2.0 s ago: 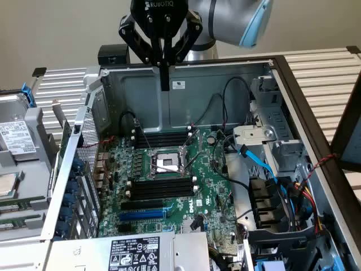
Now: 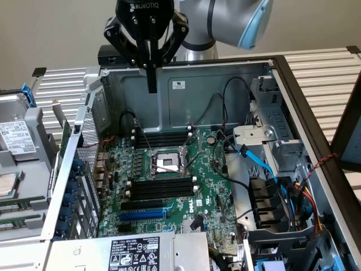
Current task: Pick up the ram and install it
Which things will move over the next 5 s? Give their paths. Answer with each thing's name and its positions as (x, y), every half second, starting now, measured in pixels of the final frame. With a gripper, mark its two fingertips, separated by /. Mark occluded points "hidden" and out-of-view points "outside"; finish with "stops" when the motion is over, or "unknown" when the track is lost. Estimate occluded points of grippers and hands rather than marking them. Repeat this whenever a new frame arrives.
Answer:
black two-finger gripper: (151, 93)/(155, 93) (139, 94)/(143, 94) (127, 95)/(132, 95) (116, 97)/(121, 97) (104, 98)/(109, 98) (92, 99)/(97, 99) (79, 101)/(84, 100) (66, 102)/(71, 101) (52, 105)/(57, 104) (37, 108)/(43, 108) (23, 112)/(29, 112)

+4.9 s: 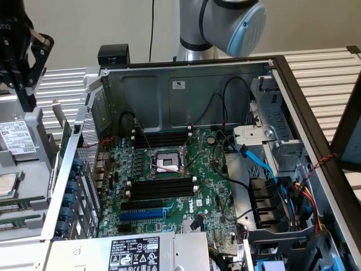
black two-finger gripper: (26, 111)/(32, 111) (9, 116)/(19, 115) outside outside outside outside outside outside outside outside outside

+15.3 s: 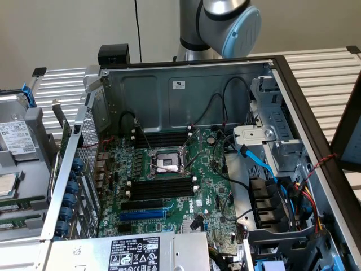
black two-finger gripper: outside outside outside outside outside outside outside (0, 199)/(3, 190) (0, 203)/(2, 194) (0, 207)/(1, 198) (0, 212)/(3, 201)

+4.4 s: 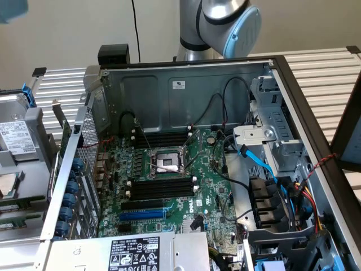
black two-finger gripper: (0, 207)/(1, 197) (0, 211)/(3, 201) (1, 214)/(4, 204) (2, 216)/(5, 206) (4, 218)/(7, 209) (5, 220)/(8, 212) (5, 221)/(8, 213) (5, 222)/(8, 213) (6, 223)/(9, 214) stops

